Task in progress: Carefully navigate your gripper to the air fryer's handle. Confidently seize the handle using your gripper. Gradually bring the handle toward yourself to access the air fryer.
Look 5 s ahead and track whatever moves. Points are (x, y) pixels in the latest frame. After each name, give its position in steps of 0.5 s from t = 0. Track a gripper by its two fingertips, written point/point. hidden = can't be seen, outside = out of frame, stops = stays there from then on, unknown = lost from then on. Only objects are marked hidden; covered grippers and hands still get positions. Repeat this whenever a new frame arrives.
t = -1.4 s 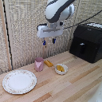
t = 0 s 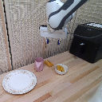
gripper: (58, 43)/(49, 42) (62, 44)/(54, 43) (65, 44)/(58, 41) (70, 42)/(64, 38) (74, 44)/(68, 40) (76, 46)/(70, 43) (79, 47)/(73, 44) (84, 47)/(77, 45) (86, 47)/(80, 44) (84, 48)/(81, 46) (84, 48)/(81, 47)

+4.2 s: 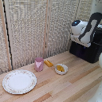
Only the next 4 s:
black air fryer drawer: (85, 49) (85, 49) (85, 49) (85, 49) (83, 50) (82, 51) (80, 52) (79, 54) (78, 55)
gripper: (86, 47)/(79, 45) (84, 47)/(81, 46) (84, 48)/(81, 47) (82, 49)/(79, 48) (79, 50)/(76, 49) (77, 50)/(74, 49) (76, 51)/(73, 50) (73, 54)/(70, 53) (72, 54)/(68, 52)

